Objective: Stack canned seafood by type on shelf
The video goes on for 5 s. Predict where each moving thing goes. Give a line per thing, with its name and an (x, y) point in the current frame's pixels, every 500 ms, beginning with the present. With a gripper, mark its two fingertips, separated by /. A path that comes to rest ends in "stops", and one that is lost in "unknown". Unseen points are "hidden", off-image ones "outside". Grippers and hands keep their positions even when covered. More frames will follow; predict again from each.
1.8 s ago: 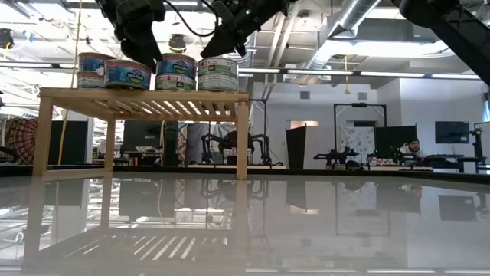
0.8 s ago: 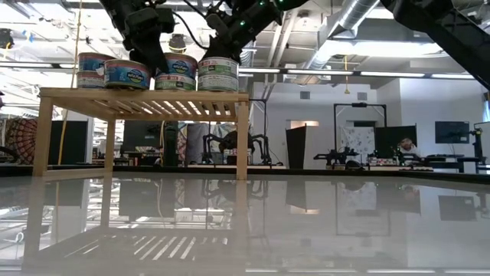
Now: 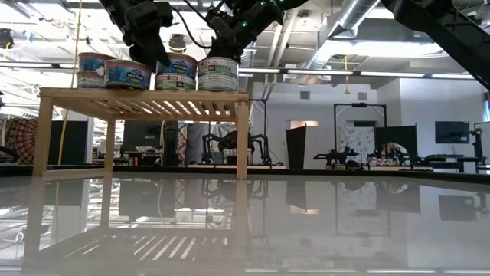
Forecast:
blue and pink salmon can: (177, 66) (176, 66) (177, 64) (170, 57) (158, 53) (162, 57) (177, 65) stops
robot's left gripper: (165, 77)/(168, 66) (165, 77)/(169, 65) (168, 74)/(172, 63) (163, 66)/(168, 52) (145, 63)/(149, 47) (135, 57)/(139, 43) (129, 51)/(132, 35) (139, 55)/(143, 42) (154, 66)/(155, 57) (161, 69)/(162, 60) (165, 69)/(166, 60)
robot's right gripper: (200, 69)/(201, 69) (197, 65)/(197, 66) (196, 64)/(196, 64) (189, 56)/(189, 56) (176, 40)/(176, 41) (158, 46)/(158, 46) (158, 41)/(159, 41) (184, 56)/(184, 56) (197, 65)/(197, 66) (207, 65)/(207, 66) (198, 66)/(198, 66)

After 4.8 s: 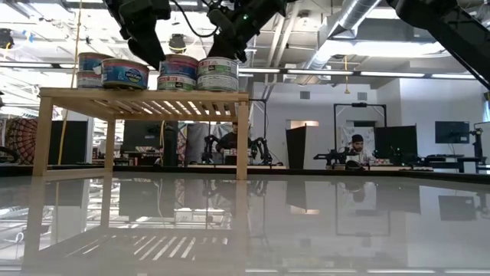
blue and pink salmon can: (125, 74) (125, 74) (125, 74) (122, 76) (94, 166) stops
blue and pink salmon can: (179, 67) (175, 66) (171, 64) (168, 64) (165, 57) (149, 54) (146, 71) (144, 85) stops
robot's left gripper: (163, 71)/(164, 61) (163, 70)/(164, 60) (158, 64)/(159, 52) (159, 70)/(159, 60) (157, 61)/(159, 48) (140, 60)/(143, 46) (126, 62)/(135, 55) (132, 58)/(142, 50) (138, 20)/outside (129, 23)/outside (122, 35)/(116, 7)
robot's right gripper: (204, 66)/(204, 66) (195, 62)/(195, 62) (195, 62)/(195, 62) (191, 63)/(191, 63) (184, 55)/(185, 55) (167, 43)/(167, 44) (159, 42)/(159, 43) (170, 48)/(170, 48) (209, 38)/(210, 39) (195, 16)/(195, 17) (191, 17)/(191, 18)

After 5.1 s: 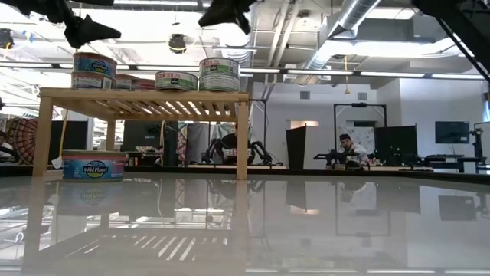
robot's left gripper: (122, 35)/(116, 7) (121, 36)/(117, 5) (125, 25)/outside (166, 51)/(179, 25) (188, 33)/(205, 18) (193, 28)/(195, 26) (164, 63)/(164, 63) (151, 86)/(151, 86) (142, 83)/(142, 83) (158, 61)/(158, 61) (170, 58)/(170, 58)
robot's right gripper: (199, 21)/(199, 22) (214, 29)/(214, 29) (278, 41)/(278, 42) (323, 33)/(324, 34) (346, 22)/(346, 23) (345, 23)/(345, 24) (334, 30)/(334, 31) (325, 38)/(325, 39) stops

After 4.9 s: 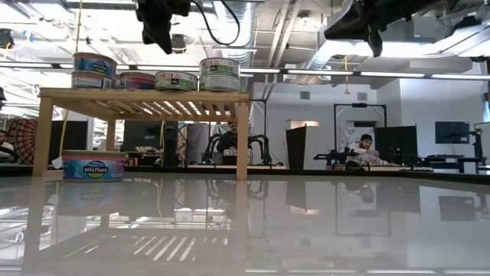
robot's left gripper: (169, 53)/(169, 53) (174, 78)/(174, 78) (179, 86)/(179, 86) (182, 85)/(182, 85) (195, 73)/(195, 73) (213, 72)/(213, 72) (223, 87)/(223, 87) (225, 84)/(225, 84) (220, 49)/(220, 49) (221, 52)/(221, 52) (224, 69)/(224, 69)

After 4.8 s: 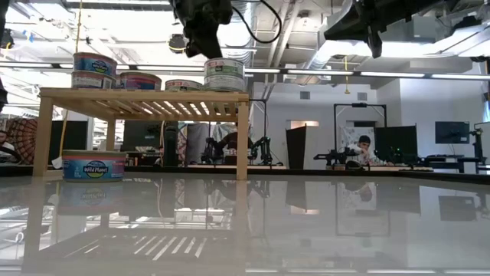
blue and pink salmon can: (94, 166) (94, 166) (94, 166) (94, 166) (94, 166) (94, 166) (94, 166) (103, 166) (114, 166) (133, 169) (133, 169)
robot's left gripper: (220, 65)/(220, 65) (224, 71)/(224, 71) (223, 67)/(223, 67) (214, 25)/(214, 25) (194, 10)/(194, 10) (140, 16)/(140, 16) (99, 51)/(99, 51) (72, 120)/(72, 120) (95, 159)/(95, 159) (172, 109)/(172, 109) (190, 47)/(190, 47)
robot's right gripper: (324, 37)/(325, 38) (325, 38)/(325, 39) (326, 40)/(326, 42) (325, 45)/(326, 46) (314, 53)/(314, 54) (286, 18)/(286, 19) (215, 45)/(217, 50) (180, 58)/(184, 64) (236, 39)/(238, 44) (359, 61)/(360, 63) (391, 109)/(391, 110)

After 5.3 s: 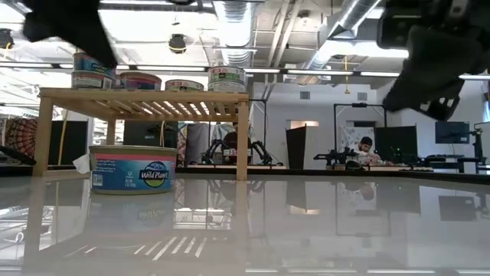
blue and pink salmon can: (133, 169) (133, 169) (192, 172) stops
robot's left gripper: (120, 64)/(120, 64) (88, 151)/(88, 151) (192, 95)/(192, 95) (167, 92)/(167, 92) (162, 97)/(162, 97) (178, 80)/(178, 80) (188, 77)/(197, 61) (173, 100)/(200, 54) (144, 107)/(175, 56) (123, 160)/(166, 118) (124, 165)/(168, 122)
robot's right gripper: (389, 110)/(389, 112) (363, 88)/(363, 90) (348, 92)/(348, 94) (327, 67)/(329, 87) (268, 33)/(273, 63) (254, 28)/(259, 57) (257, 31)/(261, 60) (259, 45)/(264, 72) (251, 100)/(262, 126) (234, 127)/(249, 146) (225, 142)/(237, 158)

